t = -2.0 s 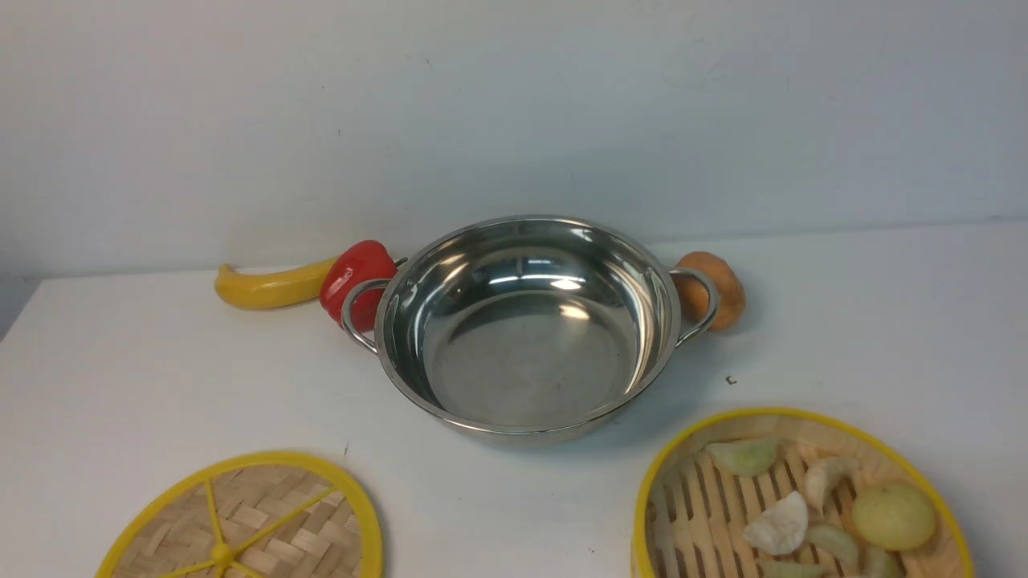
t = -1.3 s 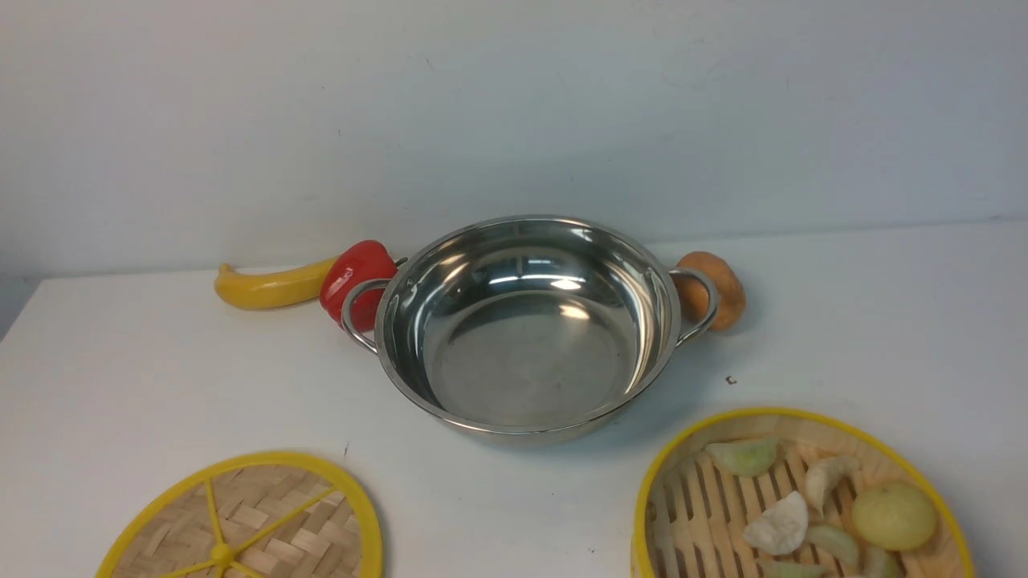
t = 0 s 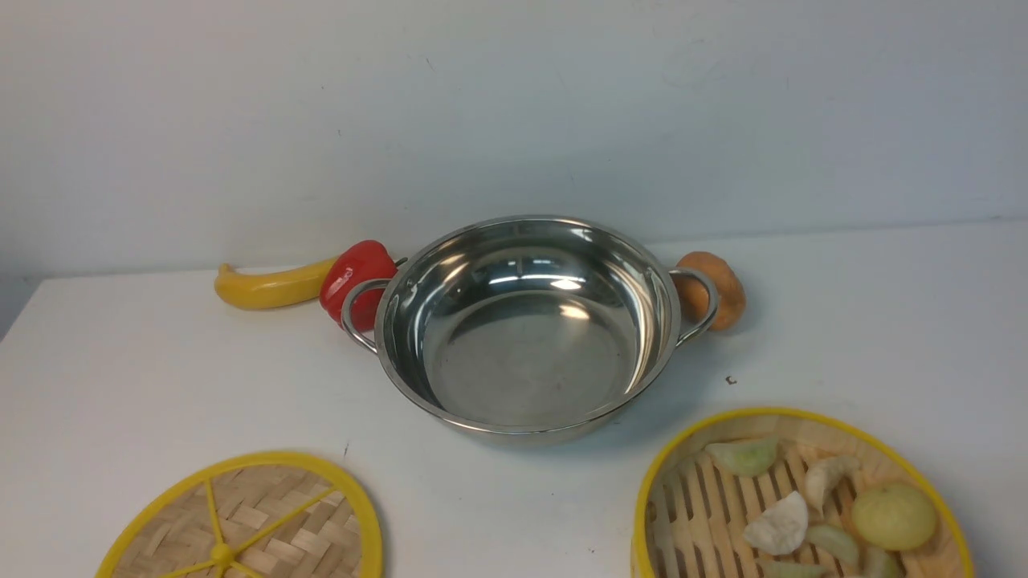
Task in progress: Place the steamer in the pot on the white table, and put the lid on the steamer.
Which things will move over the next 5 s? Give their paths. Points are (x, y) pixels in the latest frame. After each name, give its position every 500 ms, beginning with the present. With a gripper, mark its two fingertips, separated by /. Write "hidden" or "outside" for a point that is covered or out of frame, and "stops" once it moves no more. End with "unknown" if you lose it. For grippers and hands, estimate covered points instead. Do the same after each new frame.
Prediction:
bamboo steamer with dumplings: (800, 547) (800, 547) (800, 547) (800, 547) (800, 547) (800, 547) (800, 547) (800, 547) (800, 547) (803, 547) (814, 563)
robot's right gripper: outside outside outside outside (1026, 552)/outside (951, 553)/(1002, 550) (932, 563)/(982, 562) (935, 575)/(985, 574) outside outside outside

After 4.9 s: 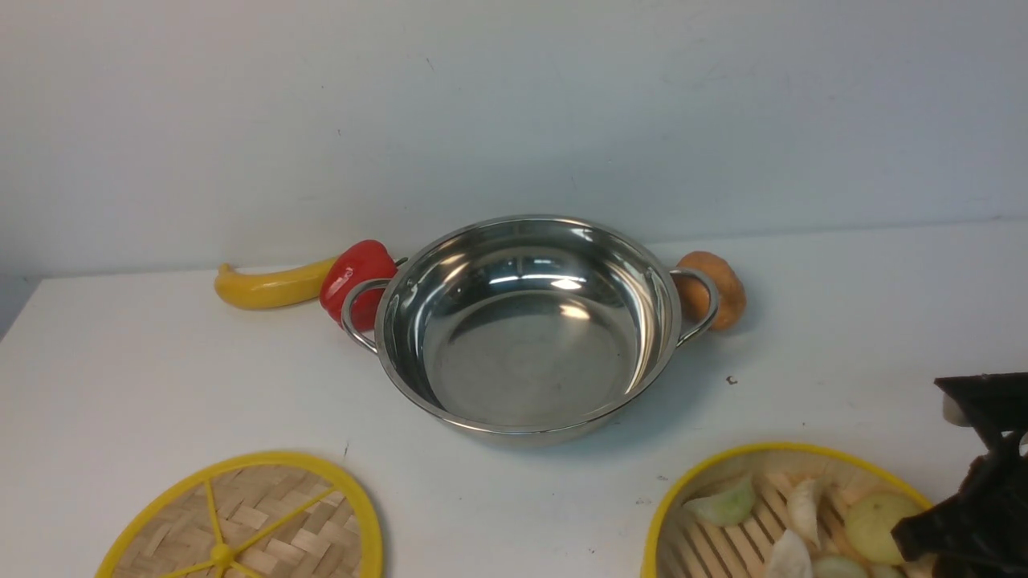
bamboo steamer with dumplings: (810, 575) (834, 518) (753, 437) (657, 352) (577, 286) (563, 298) (549, 309) (541, 317) (535, 327) stops
robot's right gripper: outside (972, 526)/(982, 524) (947, 390)/(956, 388) (828, 304)/(835, 303) (673, 235)/(679, 233) (635, 219)/(640, 217) (630, 262)/(635, 260) (623, 277)/(629, 274) (594, 264)/(623, 249) (638, 112)/(672, 100) outside

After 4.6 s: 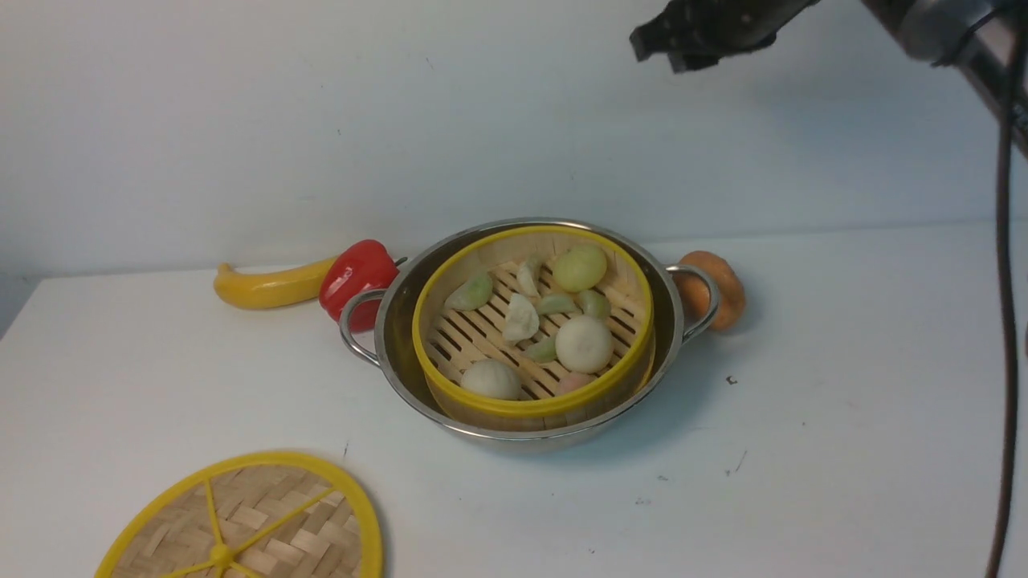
robot's right gripper: (667, 76)/(695, 66) outside outside outside outside outside outside outside outside outside outside

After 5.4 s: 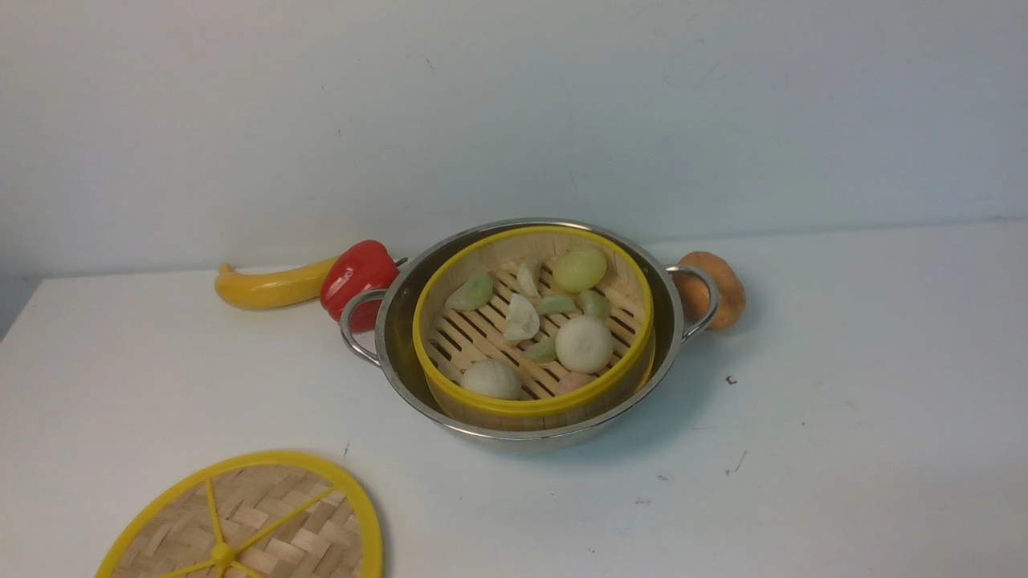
yellow-rimmed woven lid: (233, 560) (233, 560) (233, 560) (233, 560) (233, 560) (233, 560) (233, 560) (233, 560) (233, 560) (231, 560) (197, 480)
robot's left gripper: outside outside (40, 551)/(66, 540) (56, 556)/(83, 546) (123, 527)/(164, 533) (148, 521)/(187, 532) (201, 531)/(254, 533) (219, 540)/(254, 539) (220, 542)/(253, 541) (230, 558)/(246, 558) (184, 463)/(201, 464)

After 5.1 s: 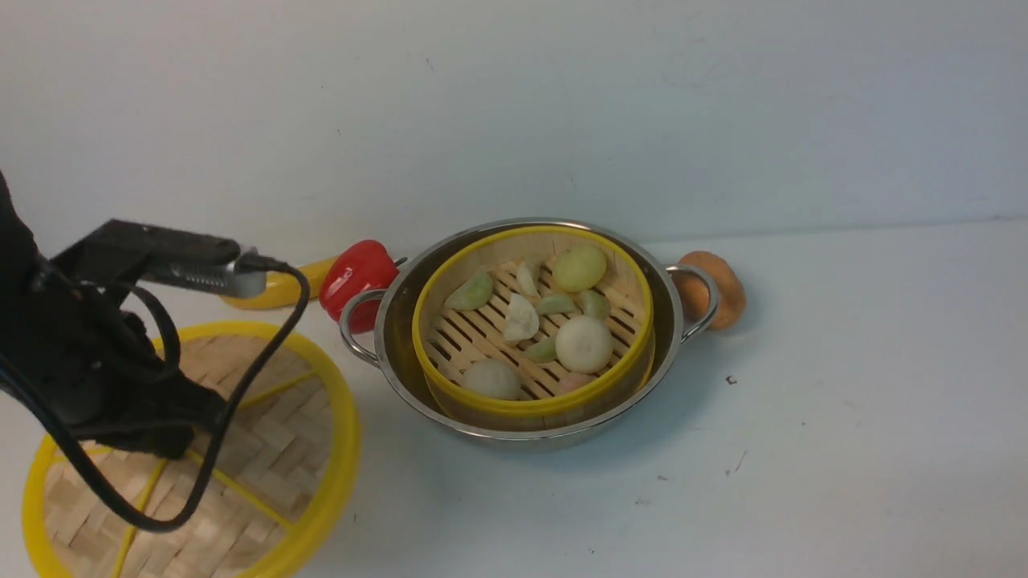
yellow-rimmed woven lid: (190, 462) (371, 309) (498, 272) (512, 283) (530, 292) (531, 303) (530, 307) (526, 302) (524, 300) (530, 310) (530, 311)
robot's left gripper: (178, 437)/(195, 439) (367, 250)/(380, 256) (504, 255)/(514, 263) (513, 250)/(523, 259) (528, 260)/(538, 270) (529, 270)/(538, 279) (532, 267)/(541, 276) (529, 265)/(539, 273) (524, 260)/(534, 268) (531, 266)/(542, 275) (513, 232)/(550, 263)

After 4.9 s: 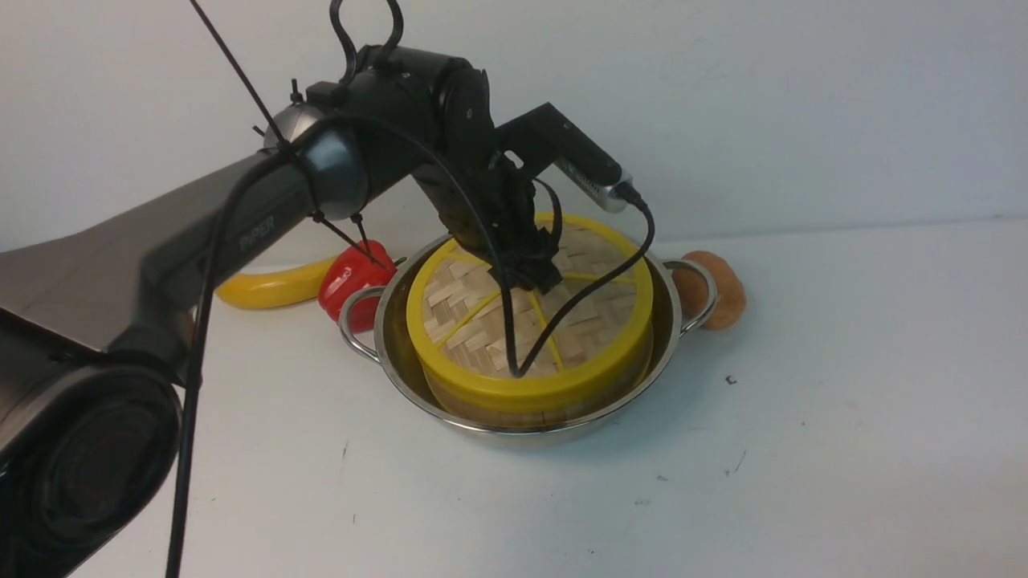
robot's left gripper: (515, 244)/(549, 273) (437, 39)/(489, 62) (433, 13)/(460, 24) (116, 1)/(154, 14) outside/(7, 470) outside outside outside stops

